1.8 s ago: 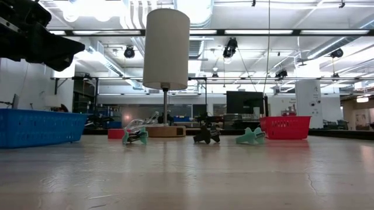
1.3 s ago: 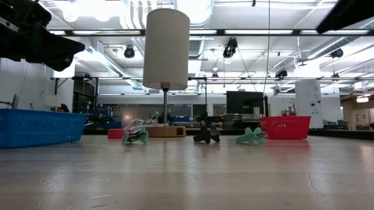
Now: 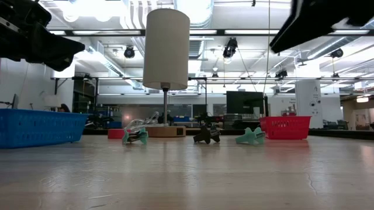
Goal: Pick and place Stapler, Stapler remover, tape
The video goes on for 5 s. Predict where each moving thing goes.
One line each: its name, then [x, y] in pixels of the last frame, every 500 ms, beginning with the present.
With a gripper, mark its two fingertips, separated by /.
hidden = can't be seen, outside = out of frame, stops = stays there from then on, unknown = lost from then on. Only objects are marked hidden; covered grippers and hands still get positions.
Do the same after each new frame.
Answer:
robot's left gripper: [81, 54]/[80, 53] [81, 54]/[80, 53] [81, 54]/[80, 53] [81, 54]/[80, 53] [81, 54]/[80, 53] [81, 54]/[80, 53] [82, 53]/[81, 52] [85, 40]/[84, 39] [85, 37]/[84, 35] stops
robot's right gripper: [273, 50]/[272, 46] [252, 80]/[252, 73] [257, 99]/[258, 93] [254, 102]/[254, 102] [240, 48]/[240, 48] [270, 44]/[270, 44] [279, 36]/[279, 36] [285, 38]/[285, 38] [298, 23]/[297, 23] [309, 32]/[309, 32] [312, 43]/[312, 43]

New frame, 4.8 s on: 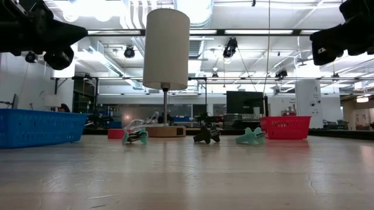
robot's left gripper: [85, 38]/[84, 37] [85, 37]/[84, 36] [85, 37]/[84, 36] [85, 37]/[84, 35] [85, 37]/[84, 35] [88, 46]/[83, 37] [91, 54]/[88, 45] [100, 68]/[101, 62] [108, 77]/[113, 75] [115, 104]/[120, 105] [119, 122]/[123, 125]

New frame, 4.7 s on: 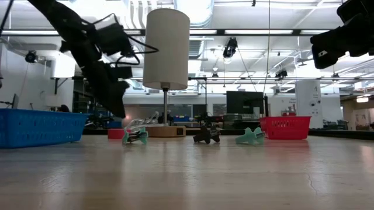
red tape roll: [117, 134] [117, 134] [119, 130] [128, 110] [151, 58] [173, 19] [187, 5] [189, 2] stops
robot's left gripper: [119, 111]/[123, 113] [117, 125]/[121, 129] [120, 129]/[120, 129] [132, 106]/[133, 106] [159, 49]/[159, 46] outside outside outside stops
robot's right gripper: [313, 41]/[313, 41] [313, 41]/[313, 41] [313, 41]/[313, 41] [313, 41]/[313, 41] [313, 40]/[312, 40] outside [281, 29]/[281, 29] [238, 15]/[237, 19] outside/[202, 12] outside/[193, 5] [192, 3]/[192, 4]

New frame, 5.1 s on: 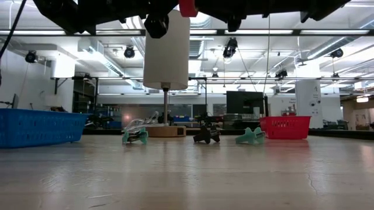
red tape roll: [188, 1] [197, 11] [228, 46] [258, 81] [280, 107] [287, 120] [288, 126] stops
robot's left gripper: outside [193, 8]/outside [192, 18]/[191, 4] [189, 29]/[188, 14] [180, 35]/[176, 17] [135, 65]/[128, 48] [56, 73]/[30, 52] outside outside outside [46, 129]/[35, 130]
robot's right gripper: [192, 3]/[192, 5] [199, 17]/[199, 18] [232, 39]/[232, 40] [272, 81]/[274, 81] [285, 108]/[286, 107] [288, 113]/[292, 109] [282, 97]/[292, 92] [275, 80]/[286, 80] [272, 80]/[282, 80] [267, 77]/[277, 78] [252, 53]/[257, 58]

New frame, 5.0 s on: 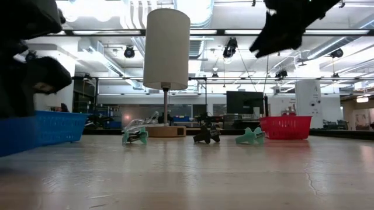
blue tape roll: [8, 137] [98, 43] hidden hidden hidden hidden [205, 47] [255, 76] [275, 98] [276, 110] [278, 119]
robot's left gripper: [46, 129]/[35, 130] [128, 39]/[128, 39] outside outside outside outside outside outside [164, 0]/outside [160, 8]/[164, 5] [155, 14]/[158, 12]
robot's right gripper: [252, 53]/[257, 58] [236, 24]/[230, 40] outside/[194, 9] outside outside outside [194, 41]/[194, 43] [250, 78]/[252, 78] [270, 101]/[272, 100] [274, 110]/[279, 108] [271, 109]/[281, 106]

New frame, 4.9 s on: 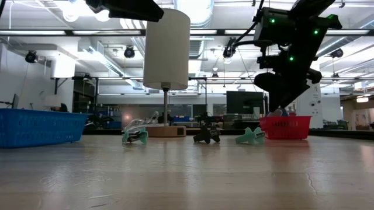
robot's left gripper: [155, 15]/[159, 13] [121, 30]/[120, 19] outside outside outside outside outside outside outside outside outside
robot's right gripper: [272, 111]/[282, 107] [269, 90]/[277, 89] [253, 41]/[260, 44] [245, 35]/[251, 36] [244, 37]/[250, 38] [245, 38]/[250, 39] [244, 38]/[250, 39] [244, 38]/[250, 40] [242, 35]/[246, 38] [241, 34]/[246, 38] outside/[219, 1]

